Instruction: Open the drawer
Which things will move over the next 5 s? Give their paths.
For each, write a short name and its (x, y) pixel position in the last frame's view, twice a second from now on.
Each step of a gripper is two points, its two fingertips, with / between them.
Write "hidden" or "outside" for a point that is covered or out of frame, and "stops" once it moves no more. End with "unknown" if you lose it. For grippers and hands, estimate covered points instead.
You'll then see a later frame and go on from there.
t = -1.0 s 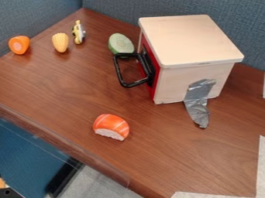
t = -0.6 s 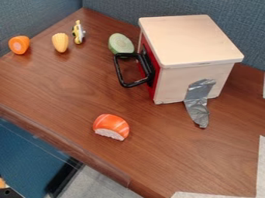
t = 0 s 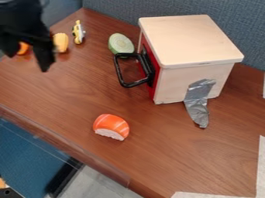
wooden drawer with red front and black handle: (172, 65) (172, 65) (172, 65) (172, 65) (172, 65) (172, 65) (172, 65) (159, 66) (147, 66) (136, 67) (127, 67)
black robot gripper: (10, 57)/(44, 72) (55, 74)/(92, 79) (84, 76)/(118, 77) (99, 68)/(131, 65) (100, 74)/(130, 70) (106, 85)/(131, 82) (115, 80)/(123, 79) (98, 79)/(106, 80) (85, 79)/(93, 79) (73, 80)/(81, 80) (63, 81)/(71, 81)

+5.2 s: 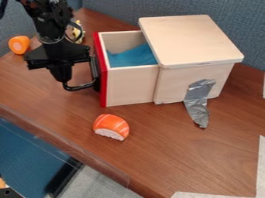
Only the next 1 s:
wooden drawer with red front and black handle: (123, 67) (120, 68) (118, 68)
black robot gripper: (59, 81)/(67, 81) (56, 80)/(64, 80) (50, 79)/(59, 77)

